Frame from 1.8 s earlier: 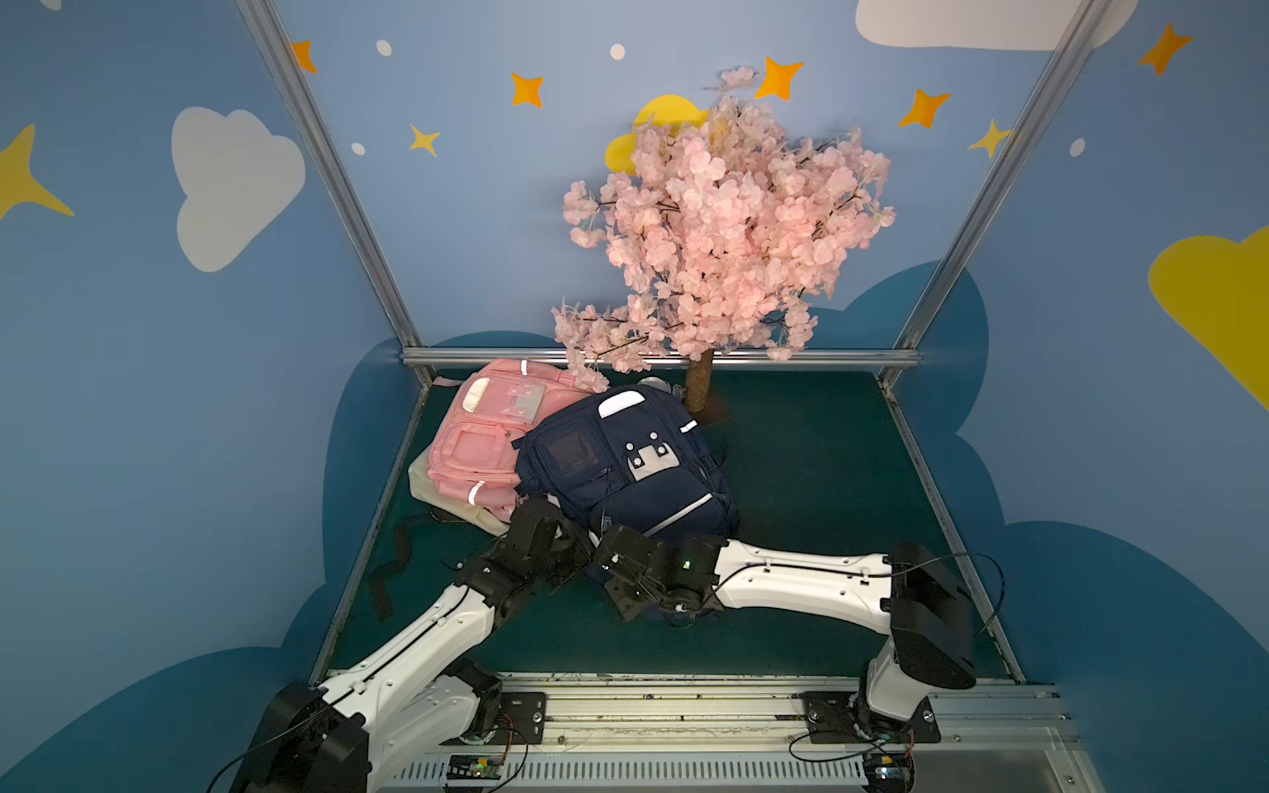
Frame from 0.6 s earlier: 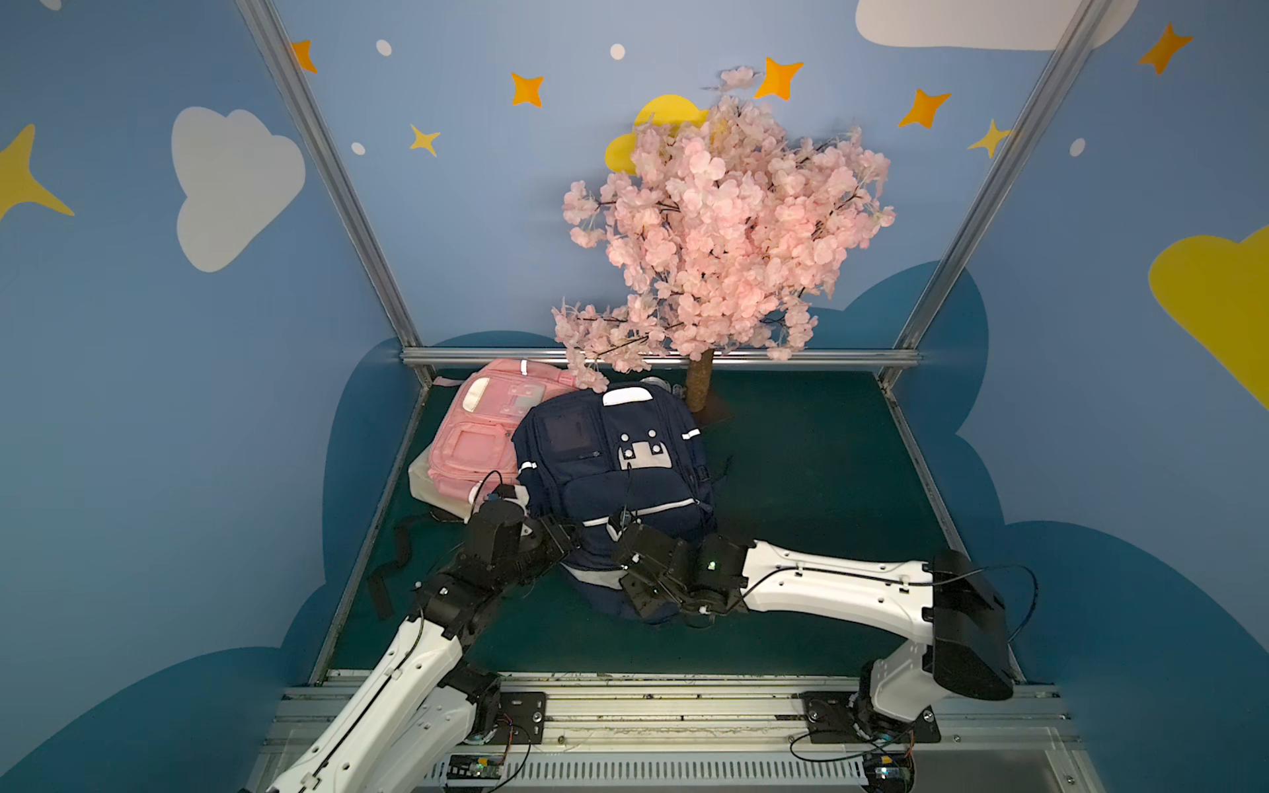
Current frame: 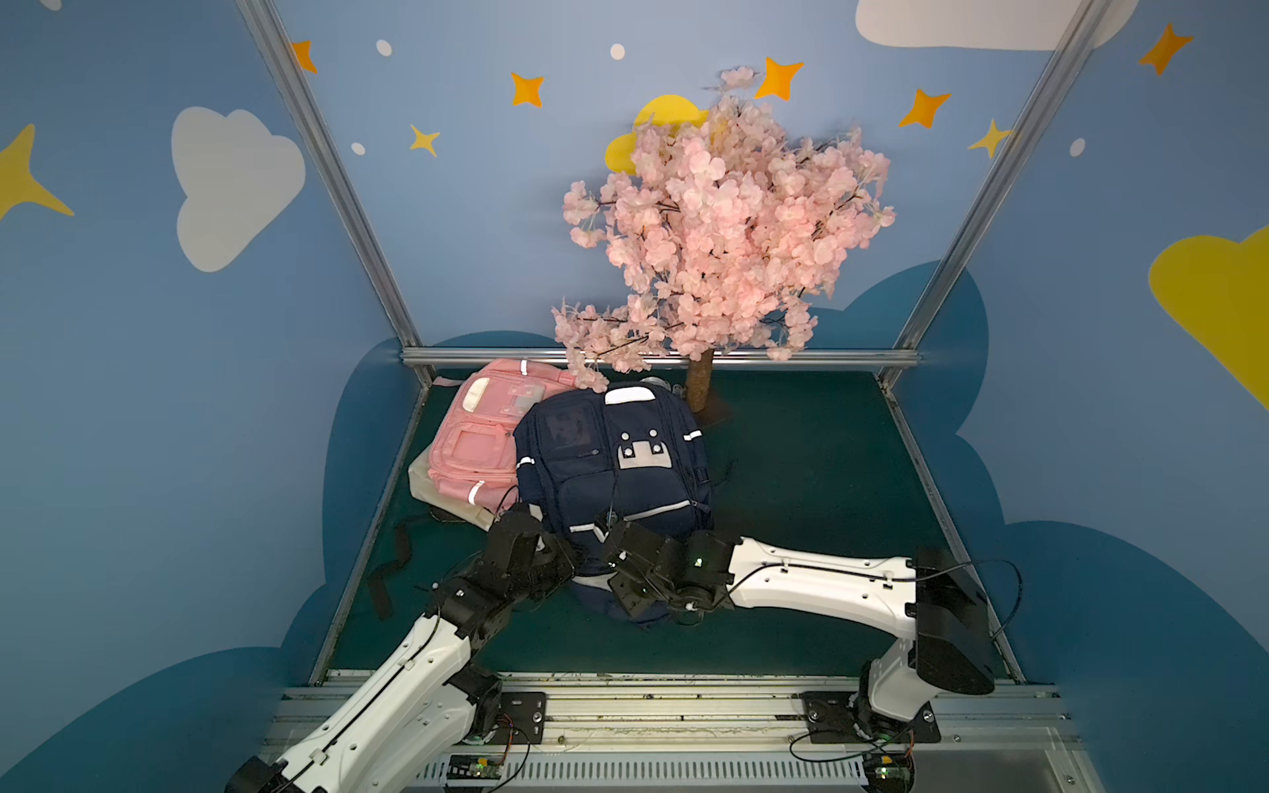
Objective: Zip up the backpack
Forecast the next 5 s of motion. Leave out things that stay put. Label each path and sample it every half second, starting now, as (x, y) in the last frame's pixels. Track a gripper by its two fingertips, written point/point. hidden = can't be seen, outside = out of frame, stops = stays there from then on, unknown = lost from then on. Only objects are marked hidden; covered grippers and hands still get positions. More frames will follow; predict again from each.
robot's left gripper: (583, 554)/(587, 551) (573, 551)/(575, 549) (562, 550)/(564, 548) (555, 533)/(557, 531) (530, 519)/(539, 512) (535, 545)/(556, 529) (574, 575)/(602, 558) (571, 572)/(580, 566) (580, 572)/(586, 569) stops
robot's right gripper: (621, 578)/(621, 577) (652, 570)/(652, 570) (672, 561)/(673, 561) (692, 541)/(692, 541) (672, 563)/(672, 563) (671, 561)/(671, 561) (652, 581)/(652, 581) (660, 572)/(660, 572) (668, 552)/(685, 547) (655, 538)/(666, 535) (658, 585)/(676, 576)

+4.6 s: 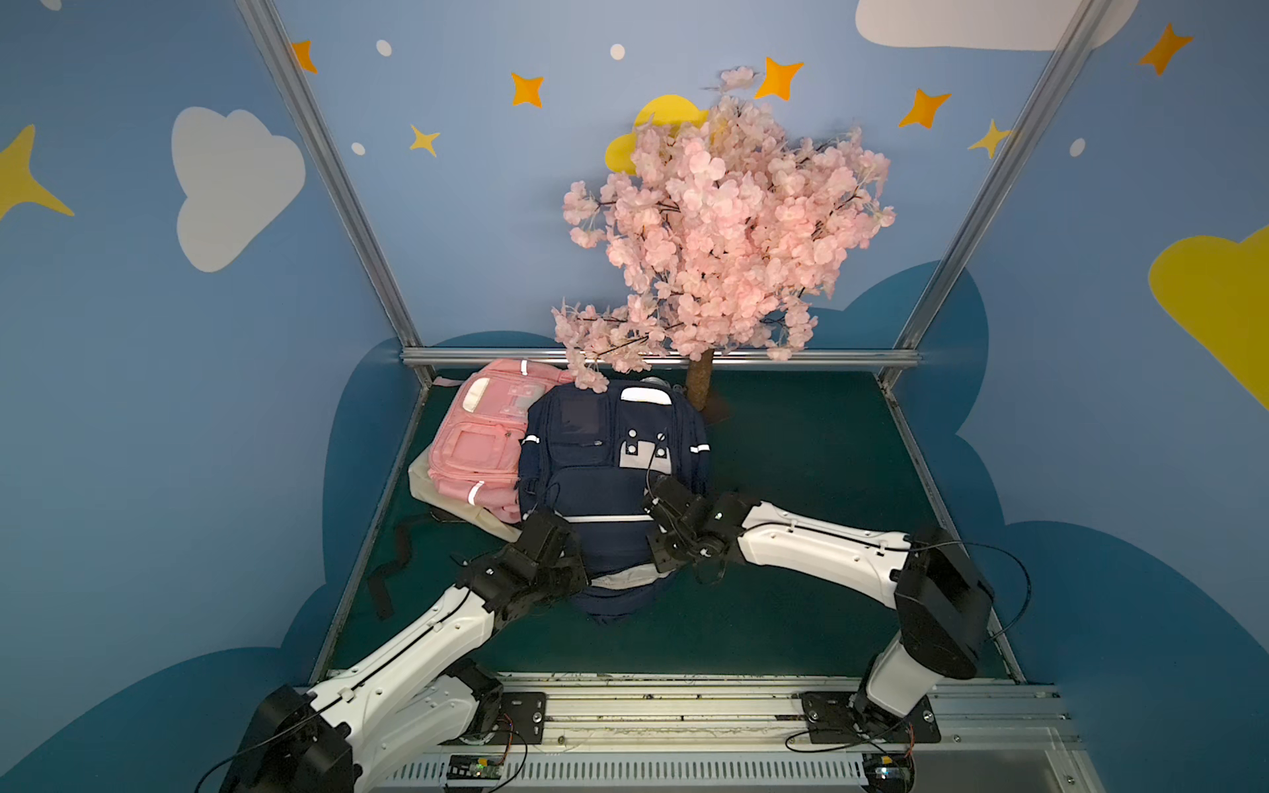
robot's left gripper: (585, 571)/(589, 570) (586, 572)/(591, 570) (586, 572)/(592, 570) (586, 572)/(592, 570) (587, 572)/(592, 570) (581, 570)/(587, 568) (568, 567)/(574, 565) (613, 506)/(634, 510) (663, 518)/(674, 526) (646, 510)/(661, 521) (648, 514)/(663, 525)
robot's right gripper: (655, 551)/(666, 547) (660, 584)/(677, 576) (665, 563)/(682, 555) (665, 565)/(680, 556) (667, 571)/(672, 568) (676, 566)/(677, 565) (703, 545)/(703, 545) (675, 527)/(675, 527) stops

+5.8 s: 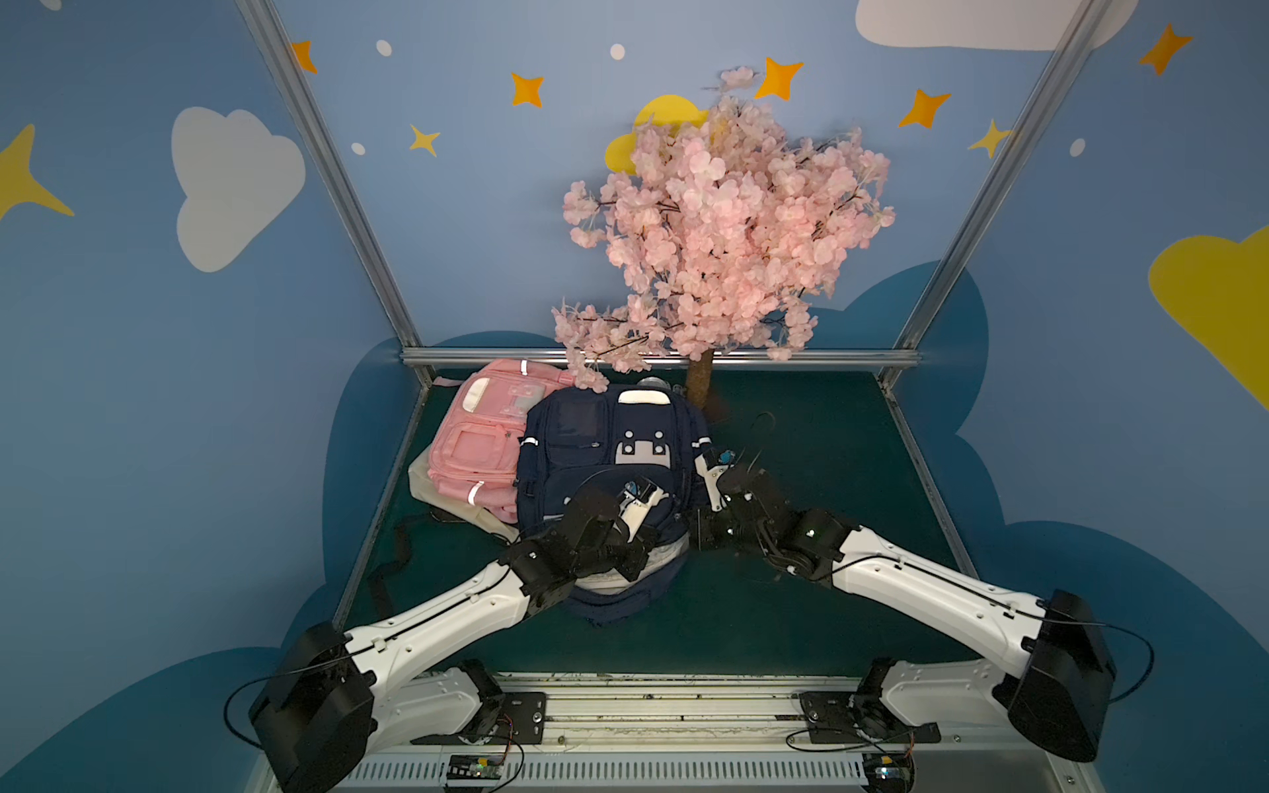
navy blue backpack: (611, 496) (615, 498) (617, 500) (615, 499) (610, 498) (613, 497) (656, 488) (727, 486) (744, 510) (734, 511) (719, 502)
robot's left gripper: (656, 531)/(657, 532) (657, 535)/(659, 536) (660, 545)/(661, 546) (657, 540)/(658, 541) (656, 549)/(657, 550) (651, 552)/(653, 553) (648, 554)/(649, 555) (656, 517)/(674, 533) (618, 538)/(656, 544) (638, 555)/(672, 548) (662, 538)/(665, 538)
robot's right gripper: (686, 513)/(686, 513) (700, 488)/(700, 488) (700, 473)/(700, 473) (713, 467)/(722, 468) (718, 473)/(744, 480) (687, 455)/(700, 461) (741, 462)/(742, 462) (809, 530)/(809, 530) (797, 579)/(800, 581) (771, 592)/(775, 595) (748, 585)/(772, 596)

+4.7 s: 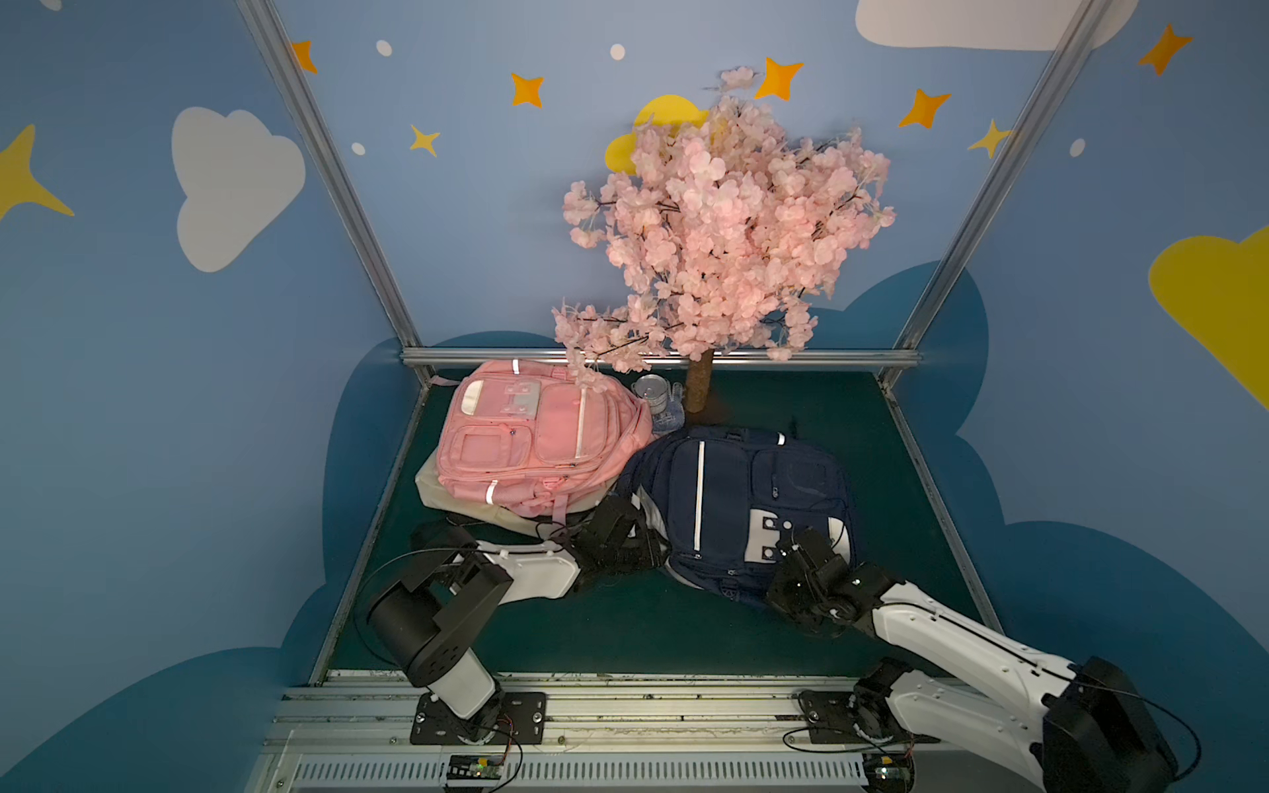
navy blue backpack: (732, 511) (711, 495) (694, 487) (688, 488) (690, 489) (685, 487) (679, 486) (678, 487) (680, 488) (680, 488) (692, 488)
robot's left gripper: (652, 553)/(672, 548) (659, 513)/(662, 513) (607, 501)/(610, 501) (605, 501)/(608, 501) (601, 501)/(604, 500) (596, 498)/(599, 497) (559, 497)/(588, 490) (617, 538)/(643, 554) (652, 541)/(666, 553) (653, 536)/(654, 537) (633, 530)/(634, 530)
robot's right gripper: (766, 595)/(771, 598) (749, 573)/(775, 579) (713, 584)/(736, 571) (682, 580)/(702, 561) (673, 591)/(693, 568) (667, 580)/(680, 564) (681, 561)/(681, 561) (678, 544)/(679, 544) (678, 541)/(679, 541) (680, 539)/(681, 538) (709, 546)/(709, 546)

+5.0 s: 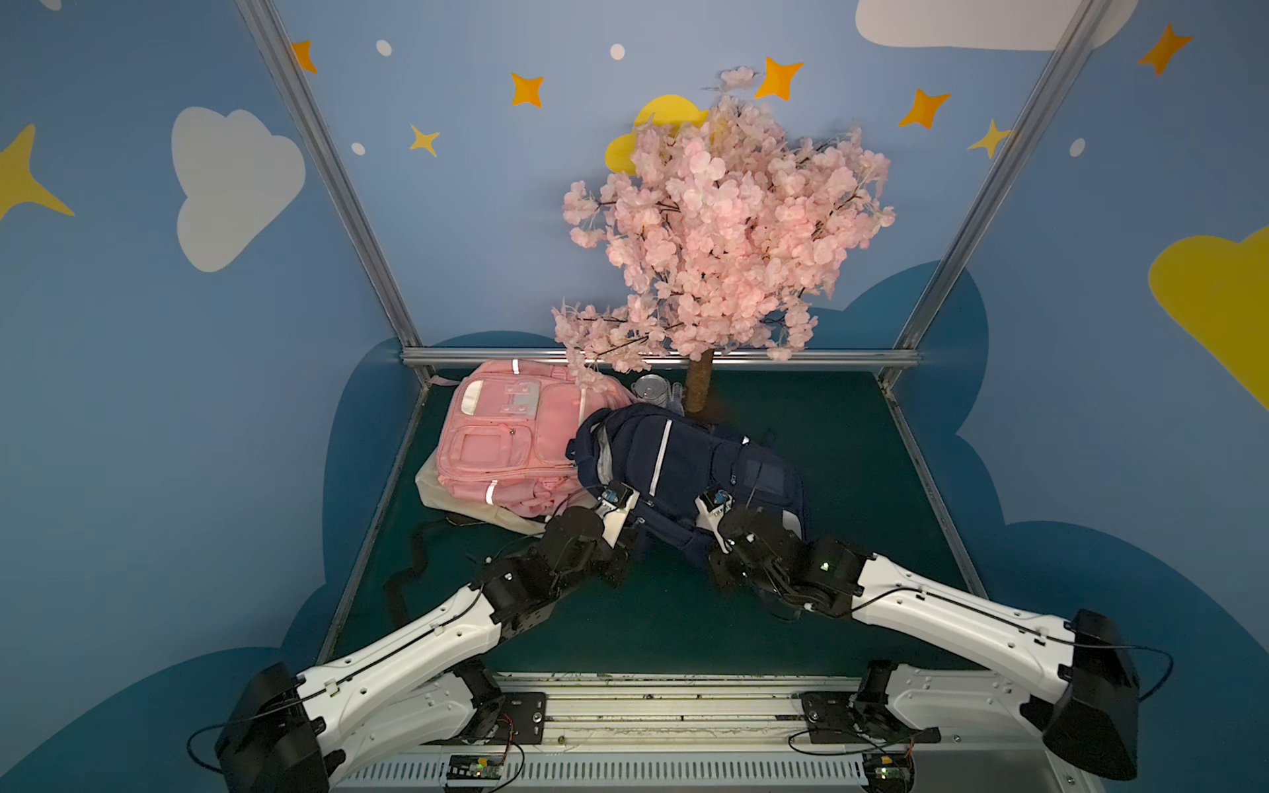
navy blue backpack: (692, 488) (704, 493) (717, 505) (721, 511) (727, 512) (733, 516) (737, 517) (739, 518) (734, 515) (736, 506) (748, 502)
robot's left gripper: (633, 530)/(634, 530) (642, 528)/(643, 529) (680, 550)/(681, 551) (664, 542)/(665, 543) (654, 522)/(655, 523) (681, 538)/(682, 539) (631, 500)/(633, 501) (672, 527)/(673, 528) (644, 529)/(646, 530) (658, 544)/(659, 545) (697, 554)/(698, 555)
robot's right gripper: (709, 546)/(709, 546) (739, 546)/(746, 544) (692, 569)/(715, 547) (697, 563)/(697, 563) (710, 553)/(710, 553) (716, 561)/(717, 560) (715, 560)/(715, 560) (700, 578)/(722, 558) (701, 559)/(704, 556) (729, 539)/(734, 536) (741, 573)/(759, 562)

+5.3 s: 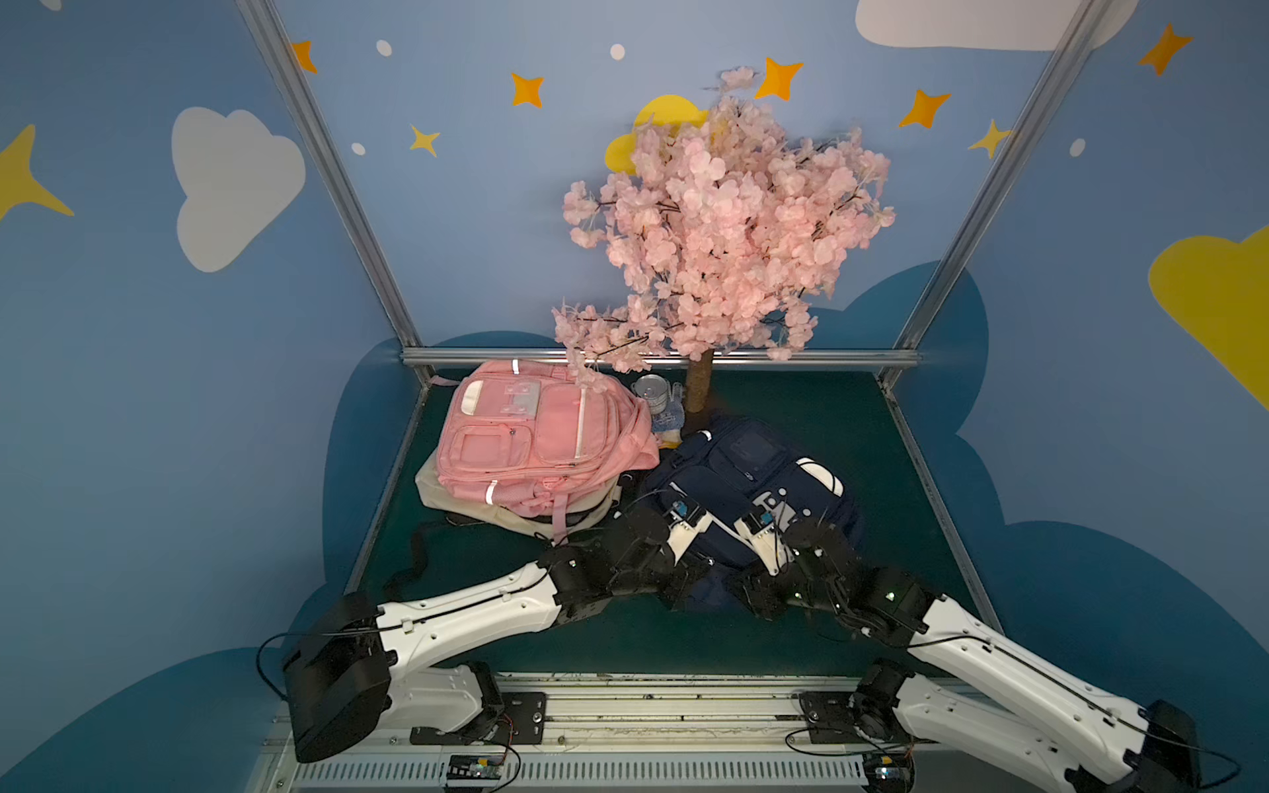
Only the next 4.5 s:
navy blue backpack: (752, 510) (754, 515) (759, 526) (775, 553) (775, 552) (775, 556) (781, 560) (787, 524) (774, 467) (750, 439)
robot's left gripper: (707, 567)/(708, 568) (677, 547)/(678, 548) (664, 533)/(664, 534) (704, 571)/(705, 573) (678, 540)/(679, 540) (666, 508)/(667, 508) (676, 491)/(683, 493) (625, 469)/(657, 476) (686, 502)/(724, 535) (662, 460)/(713, 493)
robot's right gripper: (725, 583)/(744, 567) (722, 575)/(723, 574) (738, 586)/(747, 580) (709, 587)/(726, 572) (716, 586)/(716, 585) (714, 604)/(714, 603) (718, 606)/(718, 606) (743, 533)/(743, 533) (778, 400)/(779, 400) (786, 341)/(786, 342)

